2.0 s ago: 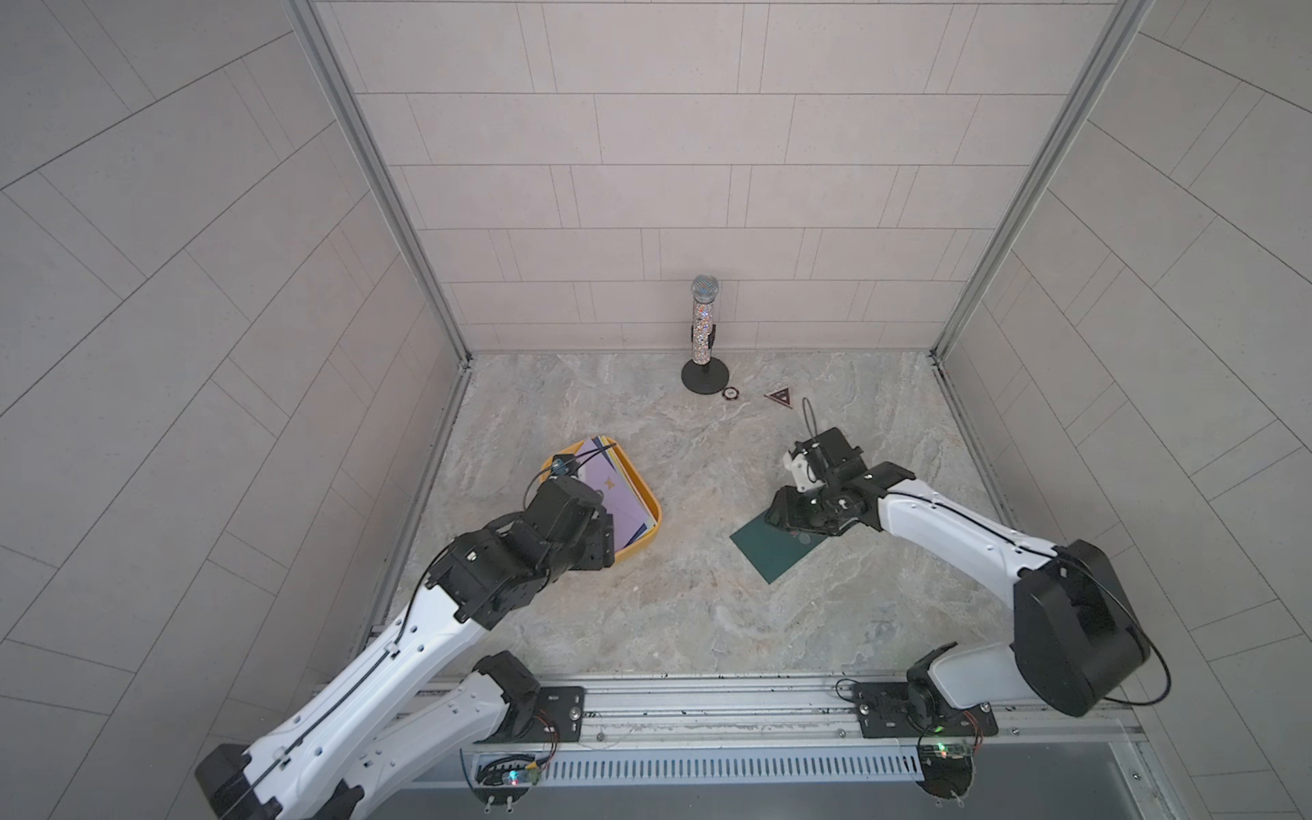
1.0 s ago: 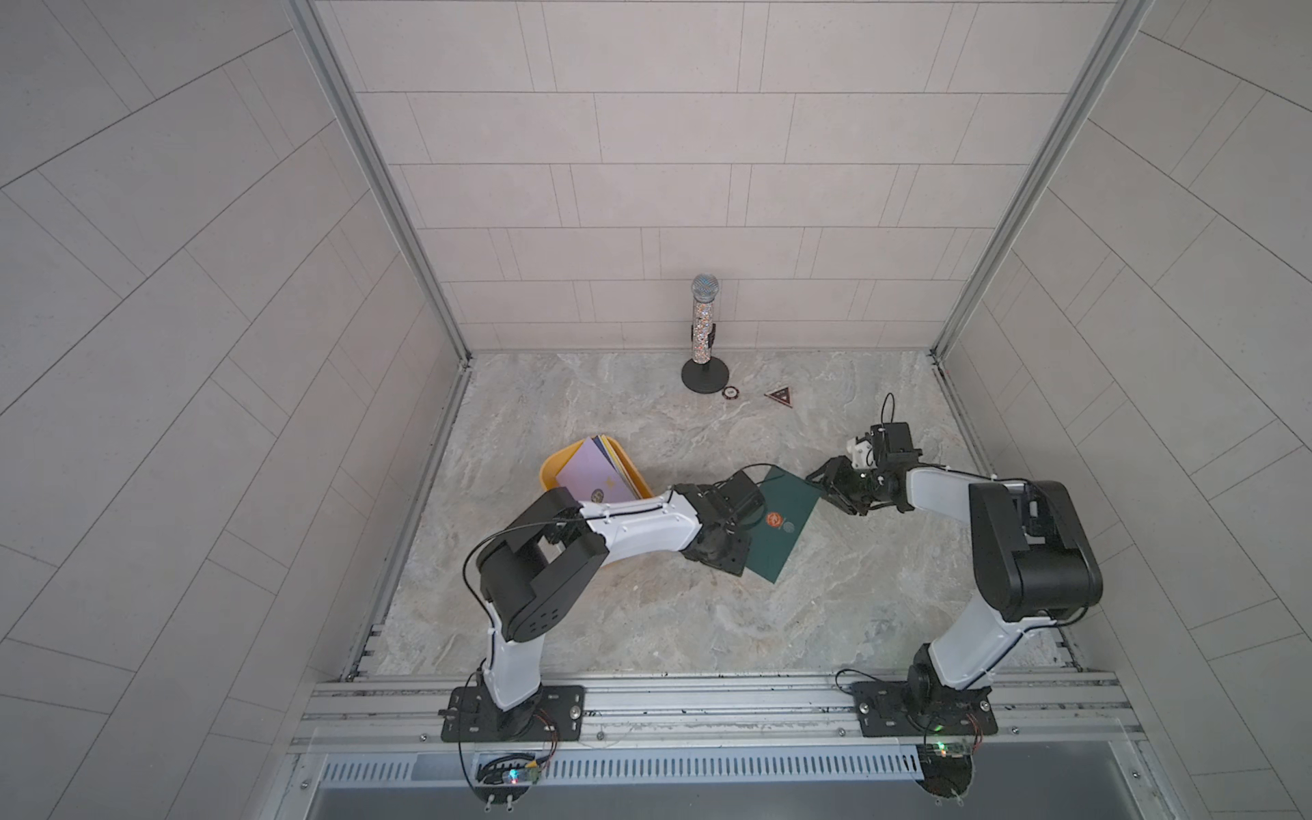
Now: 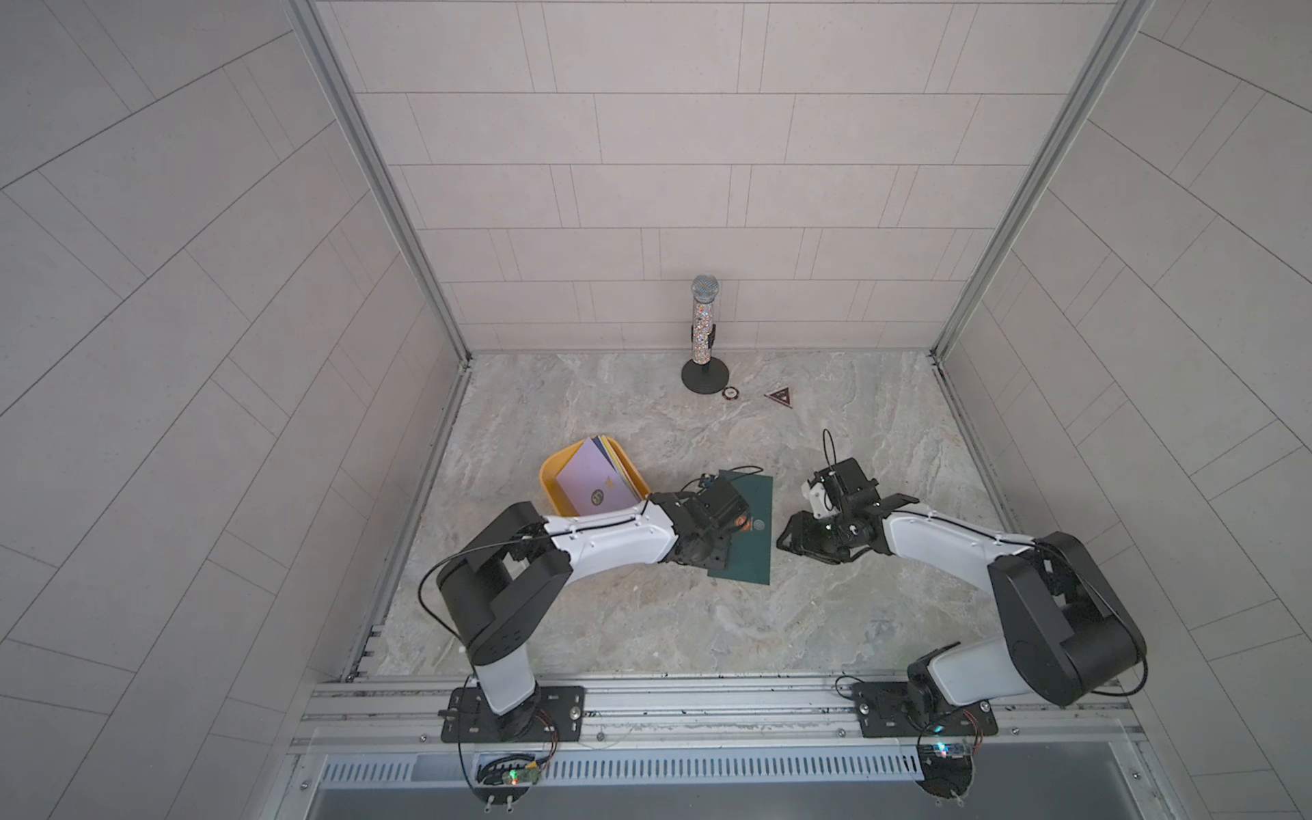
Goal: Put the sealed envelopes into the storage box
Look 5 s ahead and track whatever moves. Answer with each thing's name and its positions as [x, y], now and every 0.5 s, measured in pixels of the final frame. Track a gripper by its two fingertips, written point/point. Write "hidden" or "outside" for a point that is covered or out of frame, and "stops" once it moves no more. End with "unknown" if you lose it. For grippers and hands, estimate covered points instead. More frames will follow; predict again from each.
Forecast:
dark green envelope with red seal: [742, 527] [742, 527] [740, 527] [745, 525] [750, 524] [754, 523] [761, 527] [763, 527] [785, 527] [773, 539] [772, 541]
left gripper: [722, 566]/[732, 535] [726, 570]/[736, 539] [730, 566]/[738, 535] [735, 565]/[741, 535] [741, 564]/[745, 535] [746, 564]/[748, 535] [748, 564]/[750, 535] [752, 570]/[754, 543] [793, 594]/[800, 566] [800, 598]/[811, 566] [758, 578]/[766, 548]
right gripper: [777, 545]/[785, 525] [758, 533]/[771, 515] [752, 535]/[767, 519] [760, 543]/[773, 525] [767, 551]/[779, 532] [775, 560]/[785, 539] [765, 553]/[779, 537] [777, 525]/[789, 512] [787, 492]/[797, 478] [753, 494]/[763, 478] [779, 514]/[791, 497]

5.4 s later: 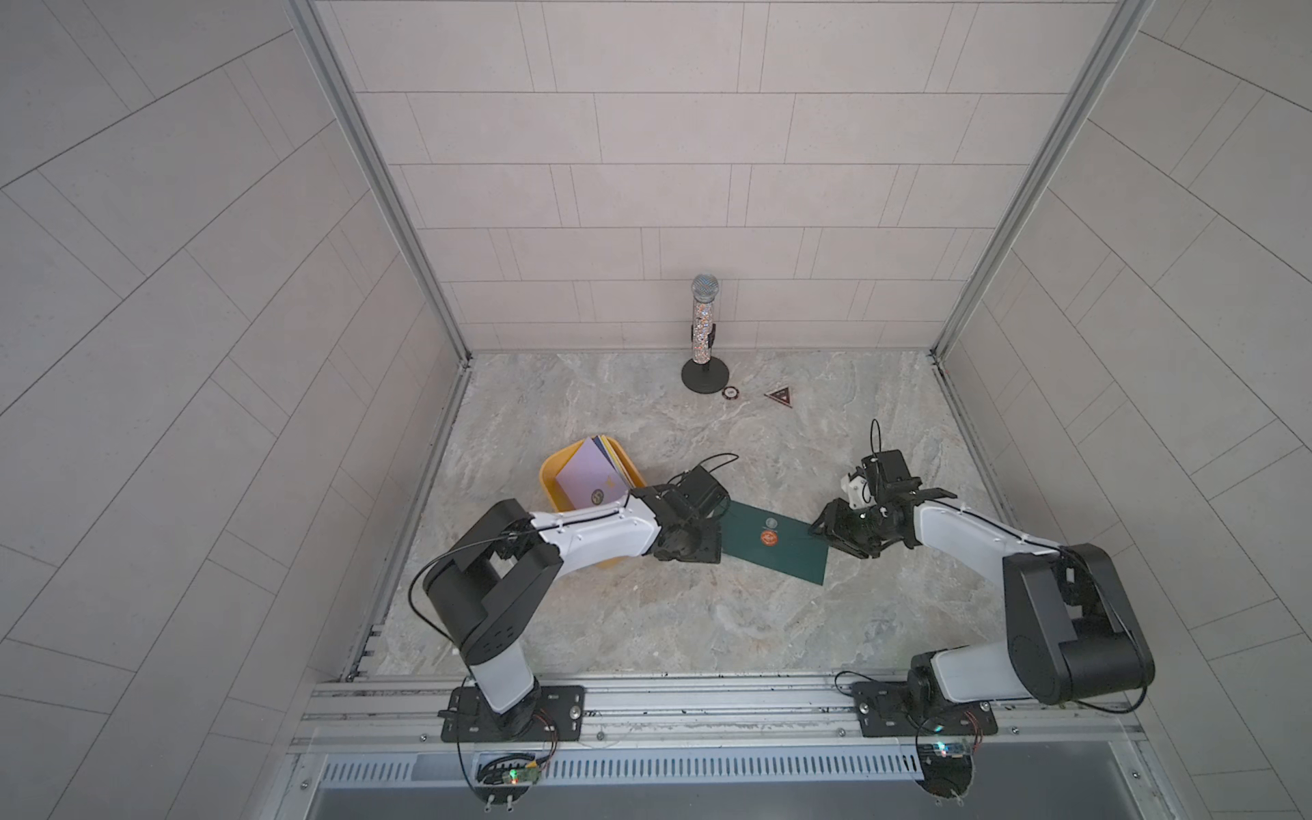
dark green envelope with red seal: [773, 541] [765, 533] [762, 527] [759, 521] [758, 517] [762, 515] [765, 515] [767, 515] [761, 516] stops
left gripper: [718, 560]/[722, 531] [724, 548]/[726, 527] [725, 539]/[725, 524] [722, 524]/[722, 512] [722, 519]/[720, 507] [727, 511]/[727, 501] [733, 503]/[732, 494] [738, 496]/[736, 488] [738, 508]/[738, 499] [721, 512]/[721, 502] [715, 517]/[715, 510]
right gripper: [810, 533]/[822, 515] [801, 528]/[814, 510] [798, 527]/[811, 510] [796, 527]/[808, 510] [793, 525]/[806, 510] [791, 525]/[804, 510] [790, 525]/[803, 510] [789, 525]/[802, 510] [789, 525]/[802, 510] [795, 531]/[807, 516] [787, 509]/[808, 486]

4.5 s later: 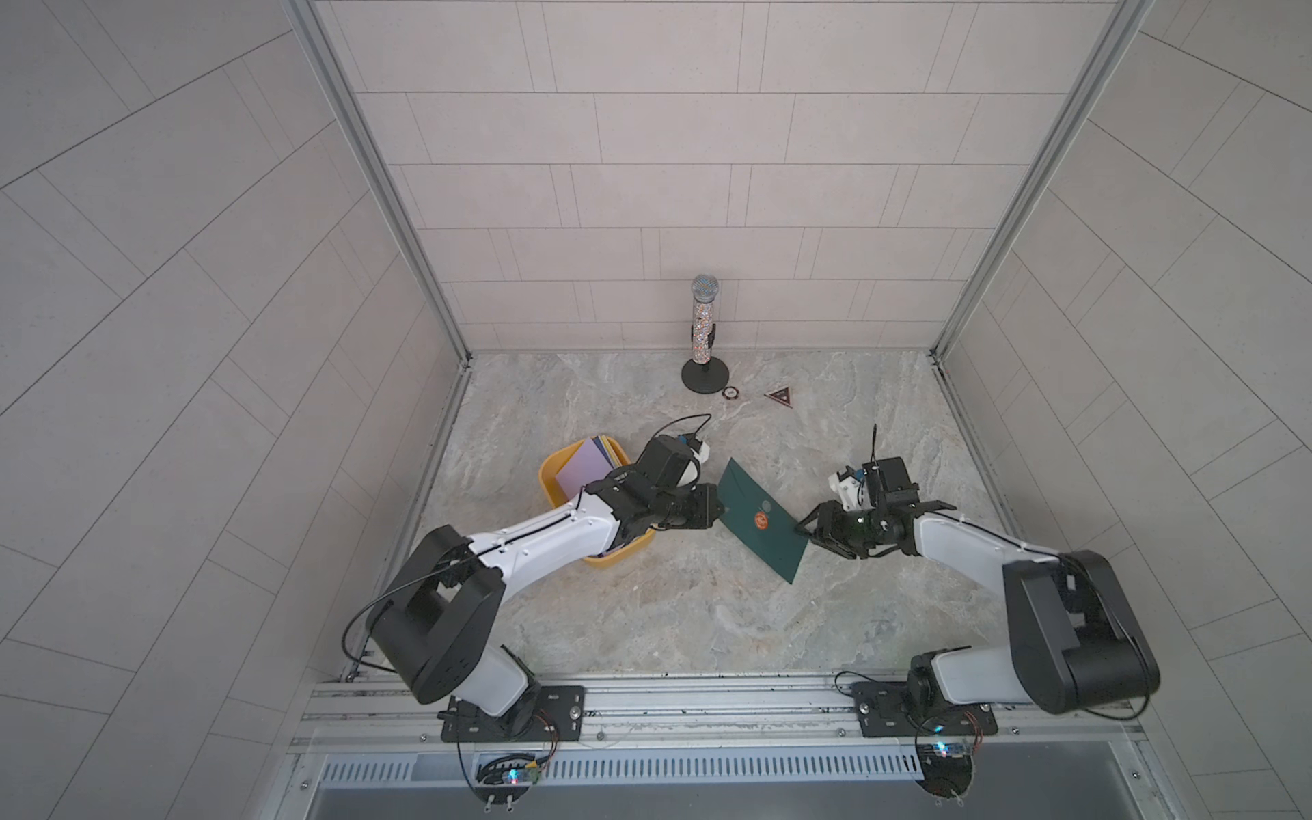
dark green envelope with red seal: [761, 519] [755, 522] [750, 543] [744, 539] [756, 519] [777, 504] [792, 501] [800, 501] [774, 466] [683, 475] [662, 499]
yellow storage box: [601, 500] [601, 500] [601, 500] [601, 500] [601, 500] [601, 500] [604, 503] [641, 515] [660, 524] stops
lavender envelope with gold seal: [603, 498] [603, 498] [603, 498] [603, 498] [603, 498] [603, 498] [604, 501] [640, 515] [660, 522] stops
left gripper: [720, 512]/[720, 502] [714, 518]/[714, 511] [705, 537]/[705, 531] [695, 527]/[693, 521] [647, 541]/[655, 515] [636, 550]/[643, 517] [655, 553]/[659, 529] [718, 544]/[722, 527] [690, 518]/[697, 490] [593, 544]/[597, 495] [567, 563]/[569, 506]
right gripper: [795, 531]/[808, 517] [787, 507]/[808, 484] [767, 525]/[777, 498] [758, 529]/[761, 523] [764, 514]/[768, 508] [783, 503]/[787, 497] [800, 501]/[804, 495] [808, 501]/[812, 495] [780, 462]/[784, 456] [684, 465]/[688, 458] [659, 485]/[663, 479]

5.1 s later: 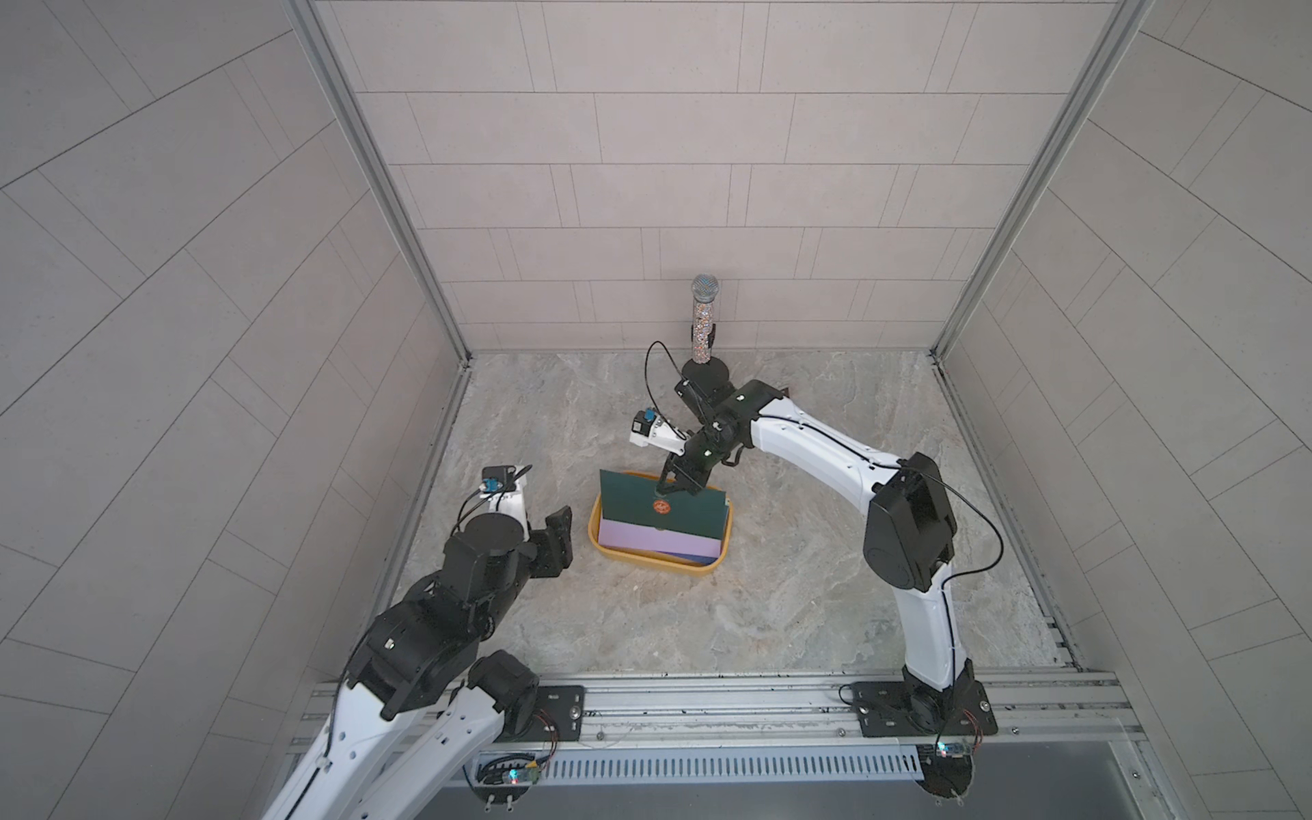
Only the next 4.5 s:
left gripper: [566, 566]/[568, 508] [568, 566]/[570, 510] [568, 566]/[570, 510] [570, 567]/[571, 510] [572, 563]/[571, 508] [575, 539]/[566, 494] [529, 535]/[526, 494] [492, 509]/[524, 478] [491, 470]/[565, 456] [494, 471]/[568, 459]
right gripper: [658, 490]/[662, 484] [658, 506]/[668, 502] [685, 465]/[707, 484] [685, 476]/[704, 501] [693, 481]/[708, 512] [737, 467]/[744, 501] [817, 475]/[820, 508] [856, 474]/[857, 504] [854, 461]/[854, 491] [853, 459]/[853, 490]

